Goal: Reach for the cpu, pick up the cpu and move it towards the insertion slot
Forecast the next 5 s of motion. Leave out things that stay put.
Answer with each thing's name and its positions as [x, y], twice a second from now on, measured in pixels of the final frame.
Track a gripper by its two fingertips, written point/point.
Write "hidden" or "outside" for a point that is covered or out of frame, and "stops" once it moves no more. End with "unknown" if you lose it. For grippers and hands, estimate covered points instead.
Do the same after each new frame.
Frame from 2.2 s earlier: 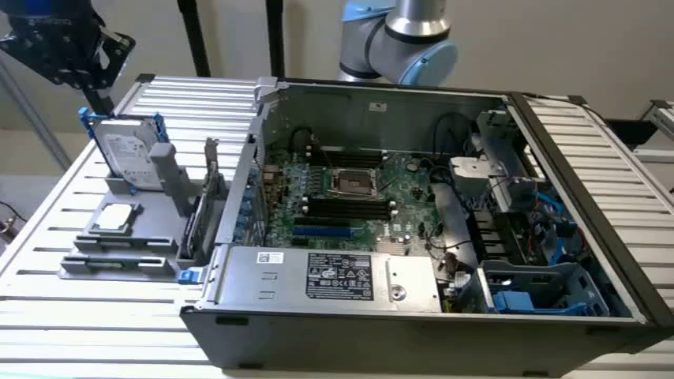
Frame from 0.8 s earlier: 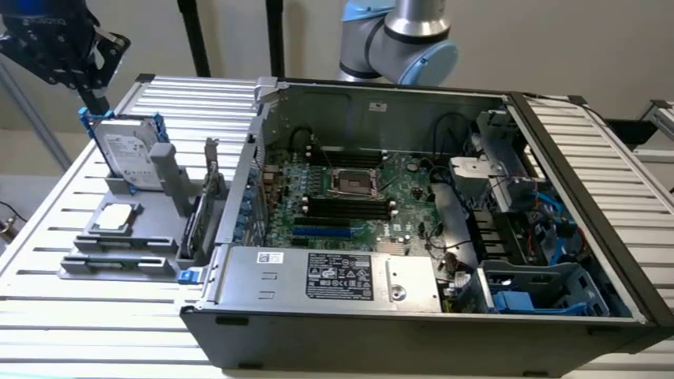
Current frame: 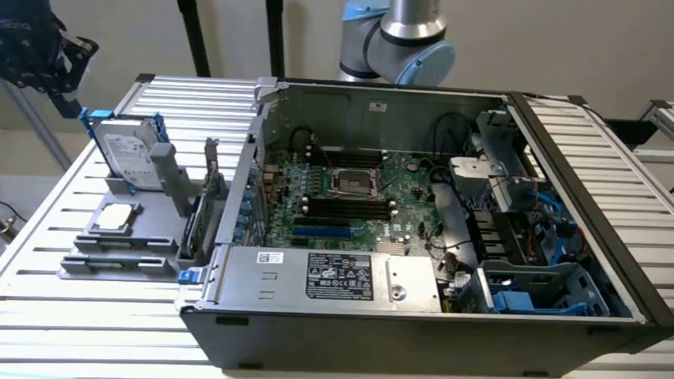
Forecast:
gripper: [75, 115]/[75, 115] [60, 118]/[59, 118] [58, 119]/[57, 119] [58, 119]/[57, 119] [58, 119]/[57, 119] [65, 119]/[51, 119] [73, 118]/[41, 118] [80, 119]/[33, 117] [81, 126]/[35, 125] [84, 135]/[38, 133] [89, 141]/[44, 139]

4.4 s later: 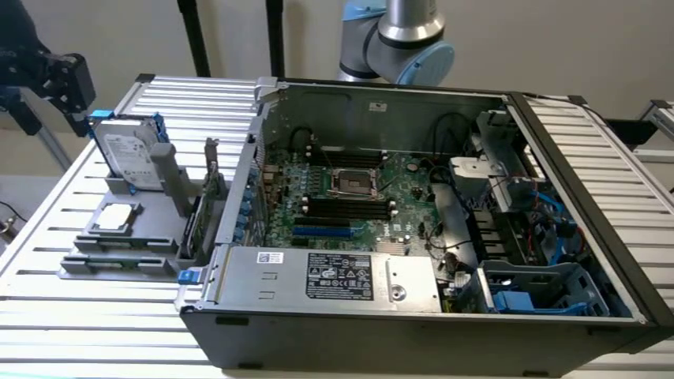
gripper: [83, 133]/[37, 132] [88, 140]/[43, 138] [93, 145]/[49, 144] [97, 151]/[54, 149] [101, 156]/[58, 155] [103, 161]/[61, 160] [106, 166]/[64, 165] [108, 172]/[67, 171] [111, 177]/[70, 176] [113, 182]/[73, 181] [115, 187]/[76, 186]

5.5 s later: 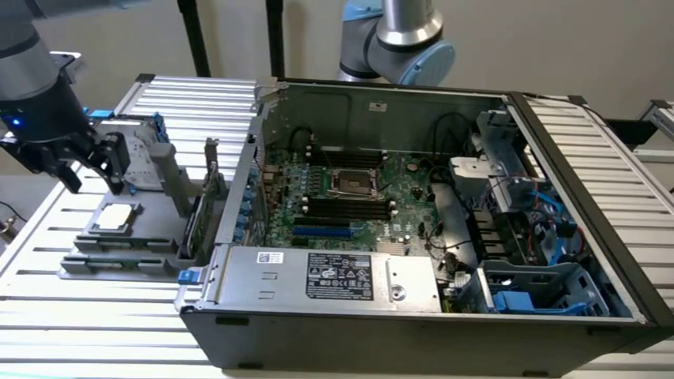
gripper: [118, 191]/[79, 190] [120, 195]/[82, 194] [123, 199]/[85, 198] [125, 203]/[87, 202] [127, 207]/[90, 206] [129, 211]/[93, 210] [130, 214]/[94, 214] stops

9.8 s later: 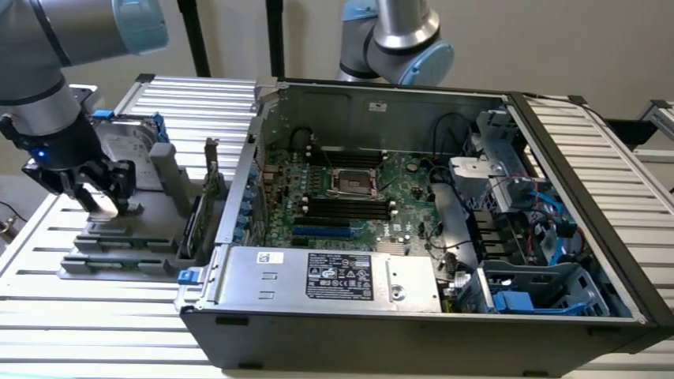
silver square CPU: [106, 208] [101, 200] [96, 191] [92, 180] [97, 168] [103, 156] [108, 144] [122, 138] [137, 134] [153, 130] [170, 127]
gripper: [123, 211]/[94, 209] [118, 202]/[88, 200] [113, 192]/[82, 191] [111, 182]/[79, 180] [111, 171]/[78, 169] [117, 159]/[82, 157] [128, 146]/[92, 144] [141, 138]/[105, 136] [158, 136]/[122, 133] [175, 132]/[138, 129] [192, 128]/[155, 126]

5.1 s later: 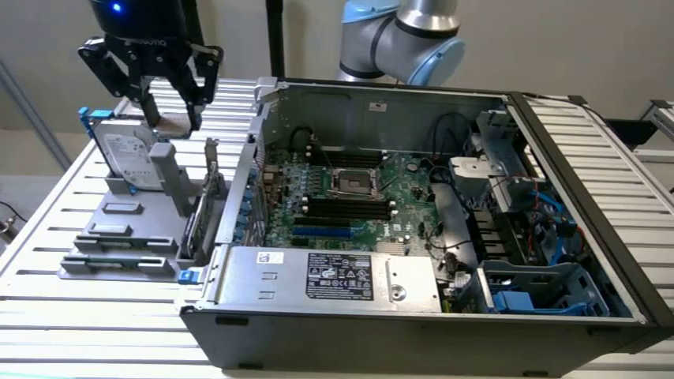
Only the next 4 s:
silver square CPU: [174, 126] [192, 124] [210, 123] [229, 123] [248, 123] [267, 123] [286, 123] [304, 122] [321, 121]
gripper: [196, 127]/[158, 125] [213, 126]/[176, 123] [232, 126]/[195, 124] [250, 127]/[213, 125] [269, 127]/[232, 125] [287, 127]/[251, 125] [305, 127]/[270, 124] [323, 126]/[288, 124] [339, 125]/[306, 123]

